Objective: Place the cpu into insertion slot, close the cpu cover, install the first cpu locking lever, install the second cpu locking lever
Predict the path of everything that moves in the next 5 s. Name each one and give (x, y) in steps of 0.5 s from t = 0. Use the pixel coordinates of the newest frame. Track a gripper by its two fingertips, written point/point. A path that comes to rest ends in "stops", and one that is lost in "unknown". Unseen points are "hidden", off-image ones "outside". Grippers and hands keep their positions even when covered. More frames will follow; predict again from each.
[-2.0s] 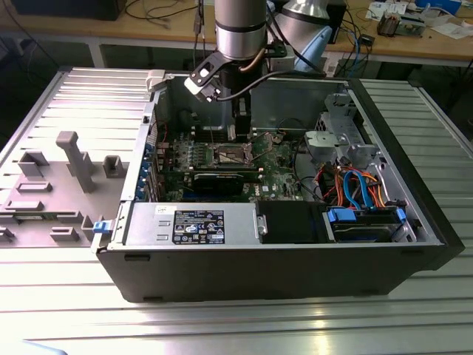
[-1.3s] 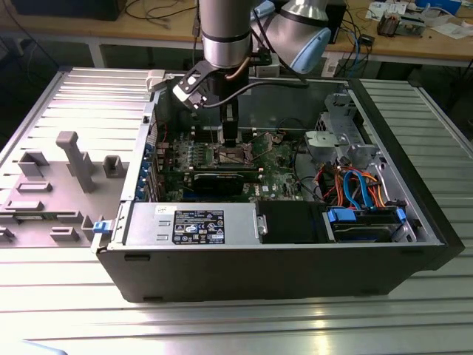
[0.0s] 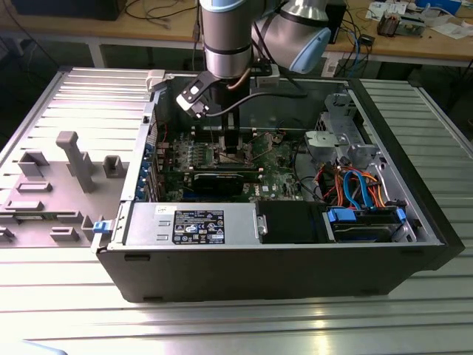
gripper: (231, 152)/(230, 138) (231, 154)/(230, 140) (231, 156)/(230, 142) (230, 159)/(230, 145) (230, 161)/(230, 147) stops

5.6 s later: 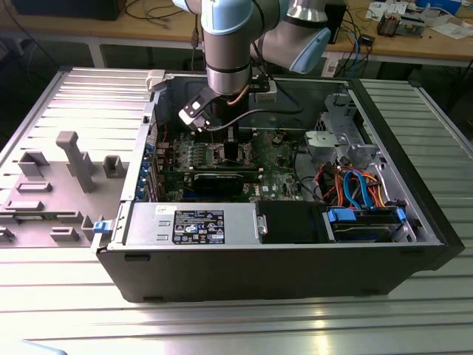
gripper: (231, 163)/(230, 149) (231, 163)/(230, 148) (231, 163)/(230, 148) (231, 163)/(230, 148) (231, 163)/(230, 148) (231, 163)/(230, 147) (231, 161)/(230, 144) (230, 158)/(230, 144) (229, 152)/(229, 149) stops

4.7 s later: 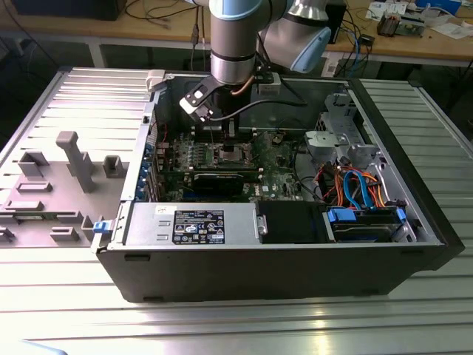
gripper: (228, 150)/(228, 150) (229, 149)/(229, 149) (229, 149)/(229, 149) (229, 149)/(229, 149) (229, 149)/(229, 149) (230, 148)/(230, 147) (230, 142)/(230, 141) (230, 138)/(230, 138) (231, 137)/(230, 137) (235, 137)/(235, 137) (244, 137)/(244, 137)

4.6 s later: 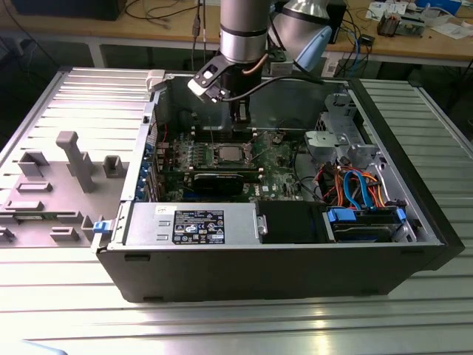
gripper: (238, 137)/(238, 137) (244, 137)/(244, 137) (245, 136)/(245, 135) (245, 136)/(245, 136) (248, 133)/(248, 133) (256, 134)/(256, 134) (263, 134)/(263, 134) (269, 134)/(269, 134) (275, 134)/(275, 134) stops

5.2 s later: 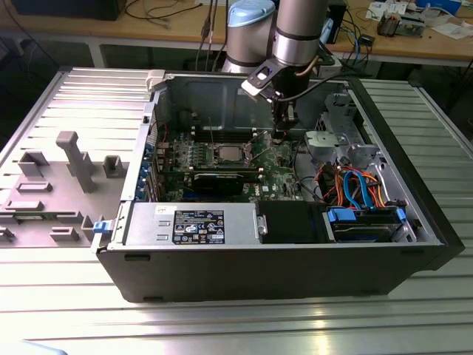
gripper: (277, 137)/(277, 137) (273, 137)/(273, 137) (272, 137)/(272, 137) (272, 137)/(272, 137) (272, 137)/(272, 137) (270, 138)/(270, 138) (270, 139)/(270, 139) (268, 139)/(268, 139) (268, 139)/(268, 139) stops

